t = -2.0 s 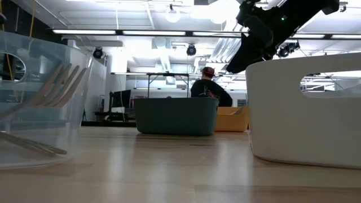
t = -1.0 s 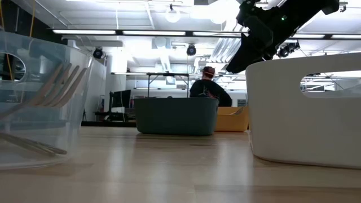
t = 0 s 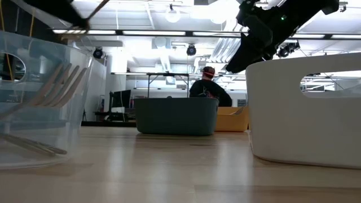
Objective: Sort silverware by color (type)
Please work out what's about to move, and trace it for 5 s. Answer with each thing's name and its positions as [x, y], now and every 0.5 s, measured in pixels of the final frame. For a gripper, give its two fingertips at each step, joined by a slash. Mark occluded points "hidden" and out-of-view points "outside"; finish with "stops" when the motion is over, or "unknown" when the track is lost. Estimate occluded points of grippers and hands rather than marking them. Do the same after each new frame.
fork with orange-brown handle: [96, 11] [112, 6] [119, 5] [99, 6] [39, 18] [35, 40] [49, 74] [58, 94] stops
robot's left gripper: [84, 28]/[84, 28] [116, 8]/[116, 8] [125, 7]/[125, 7] [110, 5]/[110, 5] [32, 54]/[32, 54] outside outside outside outside outside outside
robot's right gripper: [227, 70]/[231, 72] [213, 50]/[217, 53] [192, 26]/[193, 30] [192, 32]/[194, 35] [193, 35]/[195, 39] [193, 37]/[196, 41] [193, 37]/[196, 41] [194, 40]/[197, 43] [194, 43]/[197, 46] [195, 46]/[198, 49] [195, 46]/[198, 49]

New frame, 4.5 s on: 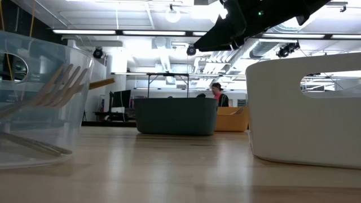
fork with teal handle: hidden hidden hidden hidden hidden [135, 36] [144, 35] [158, 42] [165, 45] [174, 46] [214, 46]
robot's left gripper: outside outside outside outside outside outside [143, 10]/[143, 10] [161, 16]/[161, 16] [169, 17]/[169, 17] [169, 23]/[169, 21] [155, 25]/[154, 21]
robot's right gripper: [195, 46]/[198, 49] [195, 46]/[198, 49] [195, 47]/[198, 50] [195, 47]/[198, 50] [195, 46]/[198, 49] [195, 46]/[197, 49] [186, 25]/[190, 33] [162, 31]/[166, 39] [159, 37]/[163, 45] [163, 47]/[163, 47] [200, 47]/[200, 47]

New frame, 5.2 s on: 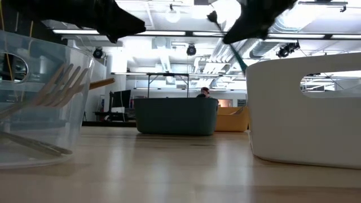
fork with teal handle: [231, 46] [270, 33] [310, 39] [313, 50] hidden hidden hidden hidden hidden hidden hidden
robot's left gripper: [147, 28]/[146, 25] [145, 35]/[144, 31] [144, 35]/[144, 32] [144, 37]/[143, 34] [143, 39]/[143, 36] [143, 39]/[143, 36] [143, 39]/[143, 35] [143, 39]/[143, 35] [143, 38]/[143, 35] stops
robot's right gripper: [221, 44]/[221, 44] [255, 26]/[255, 26] [296, 47]/[296, 47] [321, 79]/[321, 79] [320, 79]/[315, 80] [265, 44]/[260, 47] [243, 63]/[243, 63] [278, 89]/[281, 86] [284, 91]/[296, 91] [283, 115]/[295, 114] [287, 130]/[300, 129]

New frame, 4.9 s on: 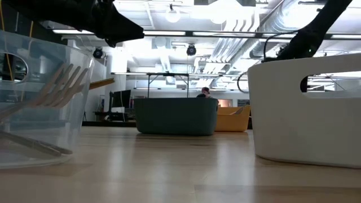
robot's right gripper: [286, 126]/[299, 124] [282, 136]/[295, 136] [282, 137]/[292, 137] [286, 137]/[288, 137] [293, 133]/[293, 133] [271, 96]/[271, 96] [291, 120]/[294, 120] [298, 136]/[308, 134] [298, 136]/[305, 138] [301, 138]/[301, 138] [295, 119]/[295, 119]

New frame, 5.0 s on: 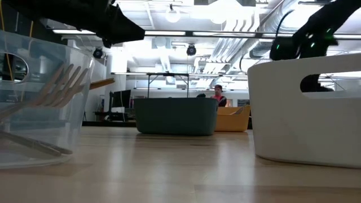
fork with teal handle: hidden hidden [206, 25] [202, 25] [207, 29] [246, 48] [286, 68] [287, 104] [286, 113] stops
robot's left gripper: [144, 37]/[145, 33] [144, 35]/[145, 31] [148, 13]/[147, 8] [151, 18]/[150, 13] [151, 22]/[150, 17] [151, 22]/[150, 17] stops
robot's right gripper: [295, 119]/[295, 119] [263, 64]/[263, 64] [208, 31]/[208, 31] [194, 27]/[194, 27] [204, 31]/[204, 31] [296, 38]/[295, 38] [315, 84]/[313, 84] [313, 84]/[302, 87] [332, 44]/[309, 55] outside outside

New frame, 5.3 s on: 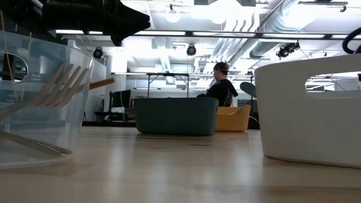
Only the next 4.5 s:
robot's right gripper: outside outside outside outside outside outside outside outside outside [357, 97]/[357, 97]

